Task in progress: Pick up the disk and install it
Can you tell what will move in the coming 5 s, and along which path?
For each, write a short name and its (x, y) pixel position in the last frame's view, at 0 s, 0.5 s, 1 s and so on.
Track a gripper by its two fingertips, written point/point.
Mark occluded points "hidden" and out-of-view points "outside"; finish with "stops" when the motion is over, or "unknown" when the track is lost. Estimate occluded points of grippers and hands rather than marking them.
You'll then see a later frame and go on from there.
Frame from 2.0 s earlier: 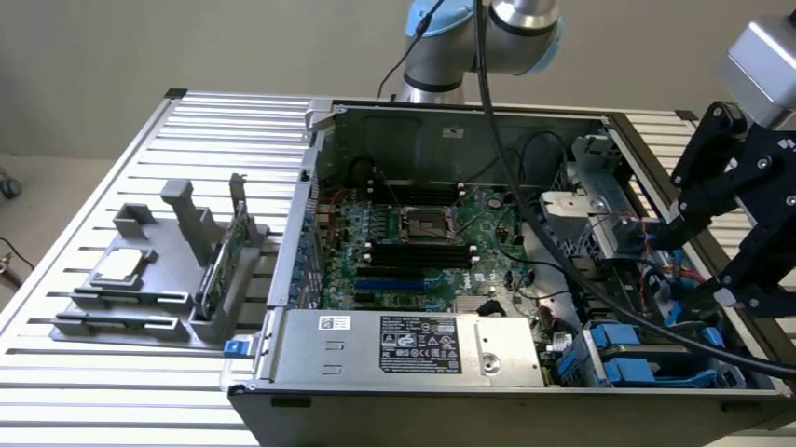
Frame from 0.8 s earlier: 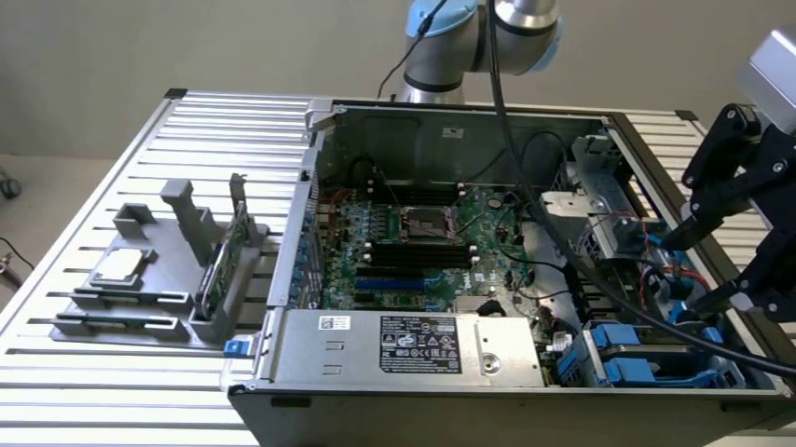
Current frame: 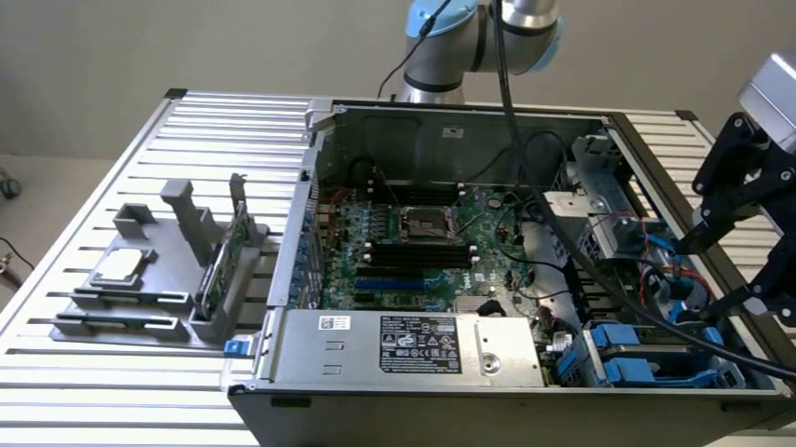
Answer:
gripper: (685, 262)/(716, 318) (687, 268)/(713, 313) (692, 279)/(705, 302) (694, 283)/(703, 298) (694, 283)/(703, 298) (694, 281)/(702, 297) (696, 282)/(703, 297) (698, 282)/(704, 298) (701, 283)/(705, 298) stops

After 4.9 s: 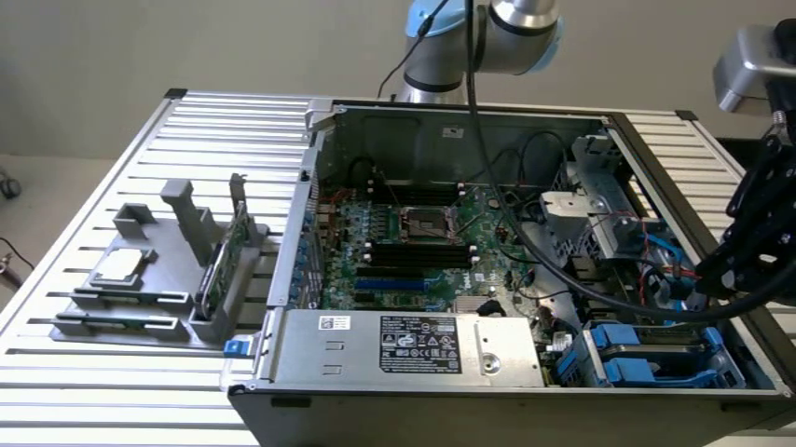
gripper: (706, 285)/(707, 300) (708, 287)/(708, 300) (711, 288)/(709, 302) (714, 290)/(710, 303) (717, 293)/(711, 304) (719, 295)/(712, 305) (722, 297)/(714, 307) (725, 300)/(715, 309) (726, 304)/(715, 311) (725, 309)/(712, 315) (722, 312)/(709, 318)

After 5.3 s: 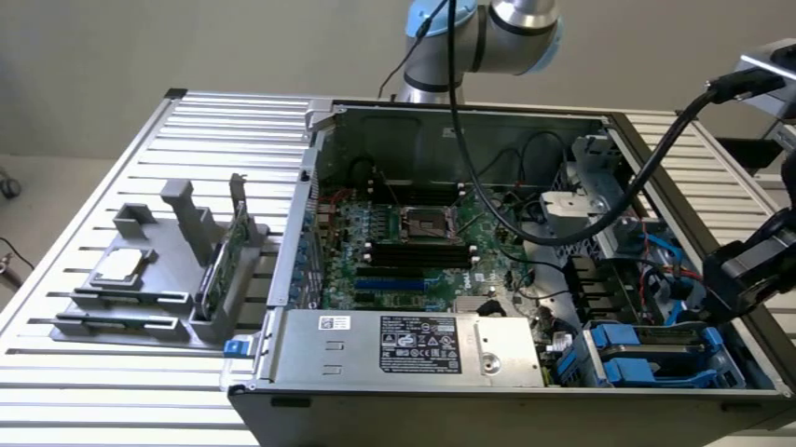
gripper: (727, 314)/(714, 320) (737, 316)/(724, 322) (735, 318)/(722, 323) (733, 323)/(719, 327) (732, 327)/(718, 330) (733, 331)/(717, 333) (732, 332)/(716, 333) (731, 328)/(714, 328) (730, 325)/(713, 323) stops

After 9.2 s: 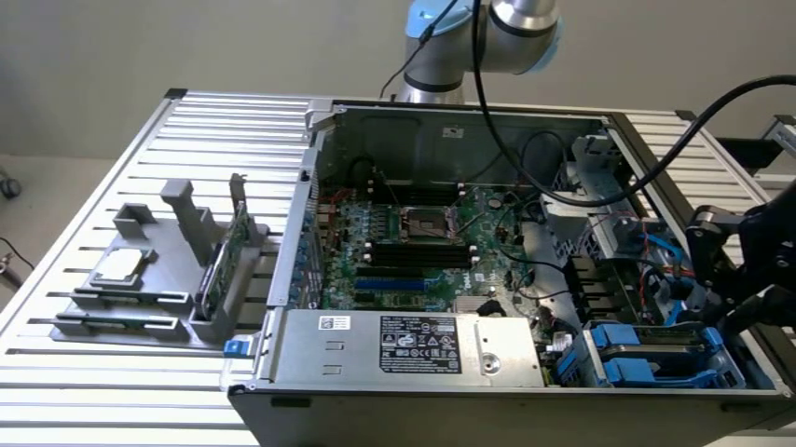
gripper: (725, 332)/(708, 323) (720, 328)/(703, 318) (719, 328)/(703, 317) (720, 328)/(705, 318) (720, 330)/(705, 319) (719, 332)/(704, 320) (718, 337)/(703, 324) (717, 340)/(703, 328) (712, 336)/(698, 324) (706, 331)/(693, 318) (703, 331)/(690, 318)

